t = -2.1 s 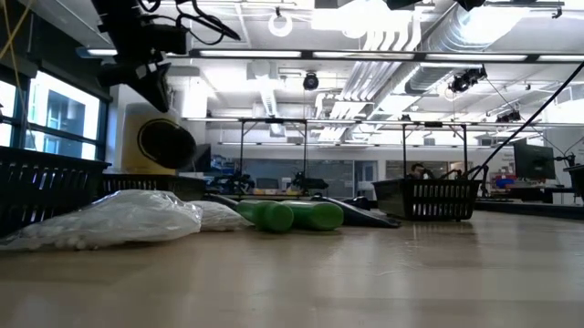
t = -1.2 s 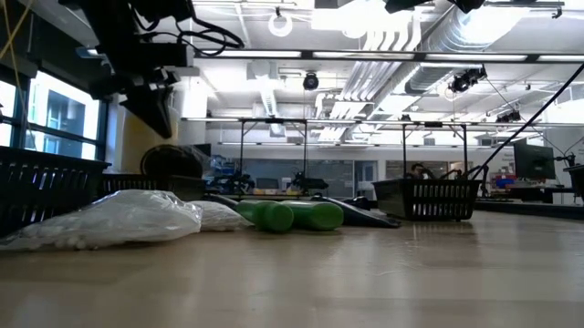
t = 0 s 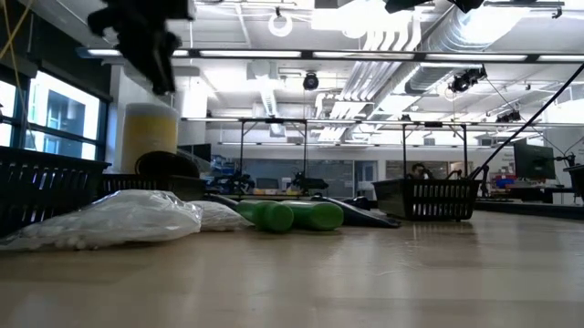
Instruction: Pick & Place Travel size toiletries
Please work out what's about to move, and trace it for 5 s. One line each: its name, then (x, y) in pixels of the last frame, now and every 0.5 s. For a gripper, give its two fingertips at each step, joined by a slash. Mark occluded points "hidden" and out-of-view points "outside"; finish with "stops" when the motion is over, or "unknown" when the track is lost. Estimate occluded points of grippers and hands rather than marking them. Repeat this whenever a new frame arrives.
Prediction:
robot's left gripper: (173, 92)/(166, 91) (213, 70)/(208, 70) (230, 65)/(230, 65) (208, 20)/(208, 20) (193, 20)/(193, 20) stops
robot's right gripper: (388, 10)/(388, 11) (388, 10)/(388, 10) (388, 10)/(388, 11) (376, 11)/(376, 11) outside (322, 19)/(322, 19) (319, 12)/(320, 12) (314, 71)/(315, 71) (308, 91)/(310, 92) (302, 120)/(319, 132) (315, 177)/(327, 182)

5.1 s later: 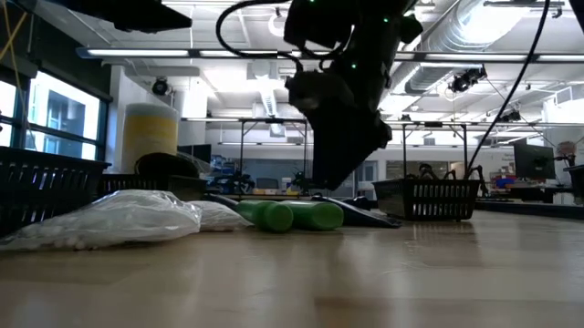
dark toiletry tube: (356, 213) (359, 214) (361, 215) (359, 215) (352, 190) (374, 170) (403, 153) (422, 153) (424, 179) (426, 206) (426, 206)
robot's left gripper: (191, 23)/(191, 23) (190, 26)/(190, 26) (189, 28)/(189, 28) (189, 30)/(189, 30) (188, 30)/(188, 30) (187, 34)/(187, 34) stops
robot's right gripper: (316, 185)/(328, 189) (315, 194)/(326, 197) (321, 221)/(330, 221) (318, 219)/(325, 220) (319, 197)/(325, 199) (352, 114)/(359, 116) (377, 115)/(384, 115) (386, 165)/(395, 165) (384, 174)/(398, 175) (355, 109)/(365, 116) (314, 18)/(317, 25)

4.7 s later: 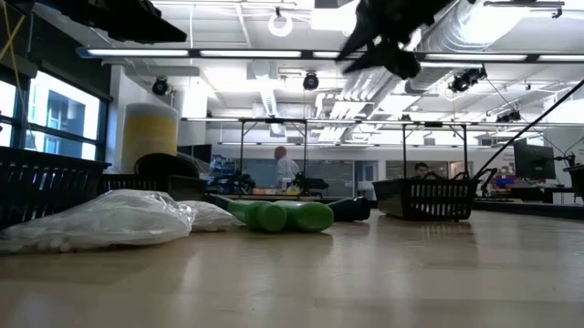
green shampoo bottle: (301, 216) (301, 216) (301, 216) (301, 216) (301, 216) (301, 216) (301, 216) (301, 216) (308, 216) (312, 215) (302, 196)
robot's right gripper: (335, 62)/(341, 72) (317, 18)/(318, 19) outside outside (272, 84)/(272, 84) (276, 130)/(276, 130) (280, 148)/(297, 156) (270, 196)/(296, 202) (268, 214)/(288, 218) (272, 215)/(283, 217) (272, 214)/(282, 216)

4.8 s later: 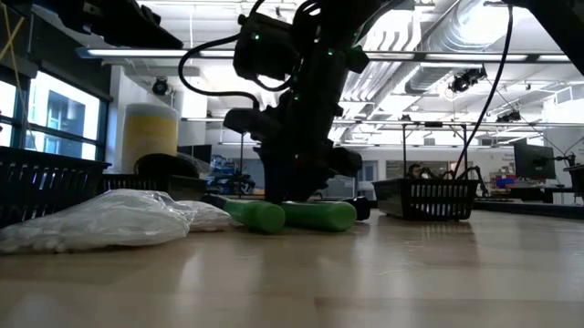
green shampoo bottle: (315, 215) (282, 167) (248, 118) (213, 36) hidden hidden hidden hidden hidden hidden hidden
robot's left gripper: (182, 46)/(182, 46) (182, 47)/(182, 47) (184, 19)/(184, 19) outside outside outside outside outside outside outside outside
robot's right gripper: (272, 215)/(283, 217) (256, 195)/(266, 199) (209, 113)/(219, 121) (176, 7)/(184, 20) outside outside outside outside outside outside outside

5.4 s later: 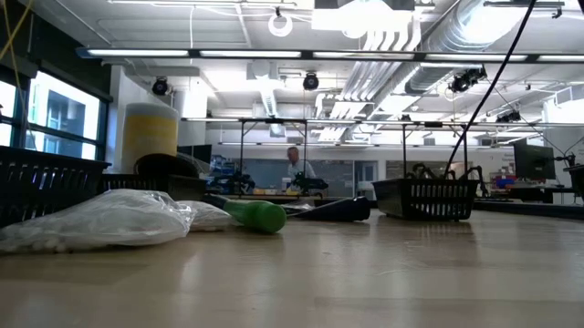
green shampoo bottle: hidden hidden hidden hidden hidden hidden hidden (89, 9) (64, 23) (37, 22) (26, 30)
robot's left gripper: outside outside outside outside outside outside outside (159, 10)/outside (72, 51)/(32, 18) (47, 57)/outside (29, 66)/outside

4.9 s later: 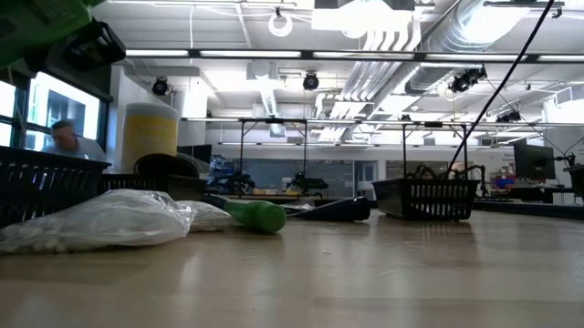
green shampoo bottle: (27, 24) (21, 54) (12, 79) hidden hidden hidden hidden hidden hidden hidden hidden
robot's left gripper: (31, 63)/outside (22, 91)/outside outside outside outside outside (124, 55)/(112, 42) (203, 30)/(202, 30) (206, 18)/(206, 18) (178, 15)/(177, 15) (182, 18)/(182, 18)

